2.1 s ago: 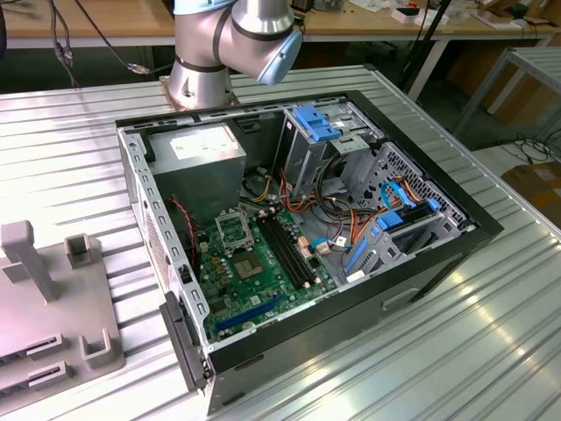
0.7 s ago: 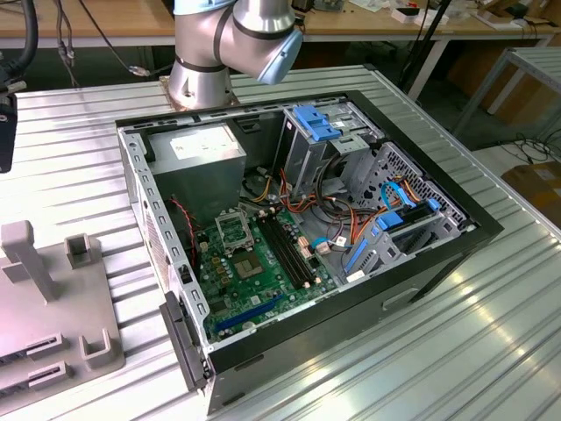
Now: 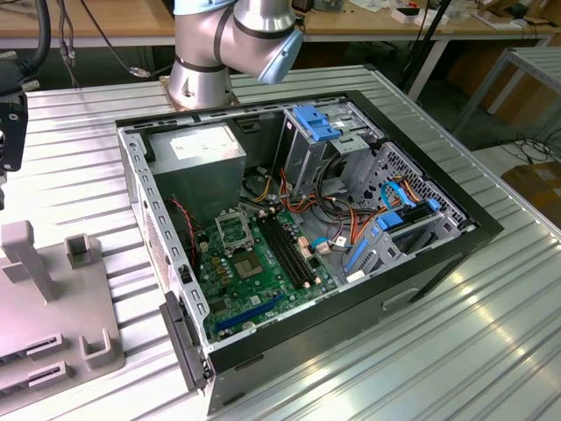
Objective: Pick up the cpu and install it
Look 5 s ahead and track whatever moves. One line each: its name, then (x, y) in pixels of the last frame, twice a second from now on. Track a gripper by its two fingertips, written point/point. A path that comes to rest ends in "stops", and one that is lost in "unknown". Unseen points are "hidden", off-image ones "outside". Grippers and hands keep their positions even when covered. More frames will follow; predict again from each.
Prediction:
square silver CPU chip: hidden hidden hidden hidden (0, 199) (5, 198) (12, 197) (20, 195) (27, 194) (30, 193) (33, 193)
gripper: outside (3, 202)/outside (10, 200)/outside (18, 199)/outside (25, 197)/outside (31, 196)/outside (37, 195)/outside (47, 193)/outside (54, 192)/(5, 200) (57, 191)/(8, 199) (59, 191)/(10, 199)

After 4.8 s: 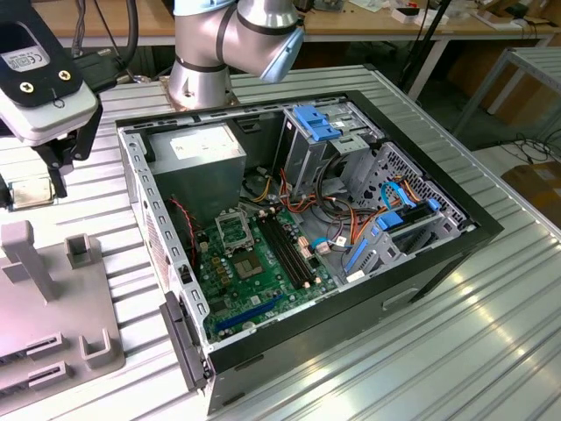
square silver CPU chip: (32, 193) (34, 192) (37, 192) (39, 191) (43, 191) (46, 190) (50, 190) (55, 189) (62, 187) (69, 186) (75, 184)
gripper: (58, 191)/(9, 199) (60, 191)/(11, 198) (62, 190)/(13, 198) (64, 190)/(16, 197) (67, 189)/(19, 197) (70, 189)/(23, 196) (74, 188)/(27, 195) (79, 187)/(32, 194) (86, 186)/(40, 193) (92, 184)/(47, 192) (98, 183)/(53, 190)

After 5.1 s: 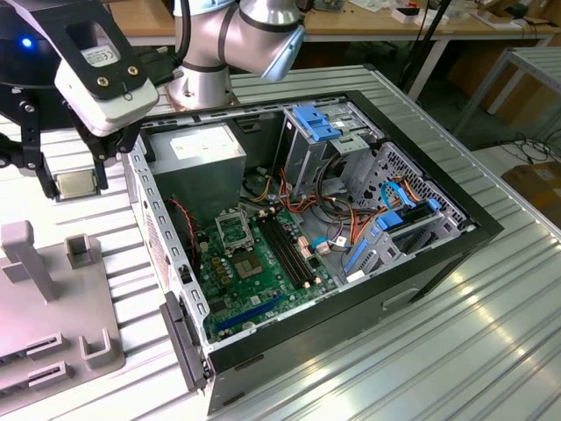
square silver CPU chip: (76, 184) (83, 183) (89, 182) (97, 180) (105, 179) (111, 178) (118, 176) (125, 175) (131, 174) (136, 174) (142, 173)
gripper: (99, 183)/(55, 190) (106, 182)/(61, 189) (112, 181)/(68, 188) (119, 179)/(76, 186) (127, 178)/(85, 184) (134, 177)/(92, 183) (141, 175)/(100, 181) (147, 174)/(107, 180) (154, 173)/(115, 179) (160, 172)/(121, 177) (161, 171)/(122, 177)

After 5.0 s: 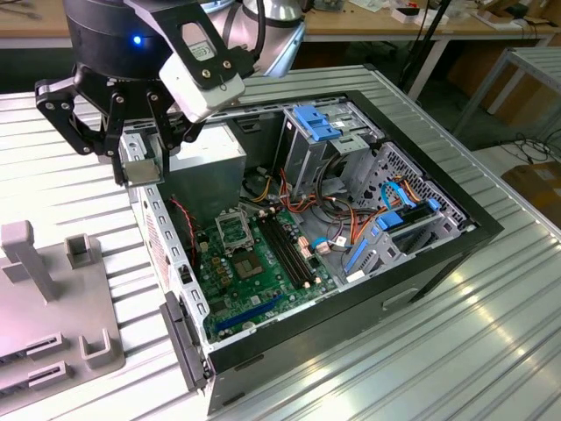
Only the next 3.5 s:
square silver CPU chip: (142, 173) (146, 173) (151, 173) (155, 174) (166, 171) (180, 169) (194, 166) (202, 165)
gripper: (161, 171)/(122, 177) (161, 173)/(122, 179) (163, 175)/(124, 180) (171, 173)/(133, 179) (183, 171)/(146, 177) (195, 169)/(159, 174) (209, 166)/(175, 171) (221, 164)/(187, 169)

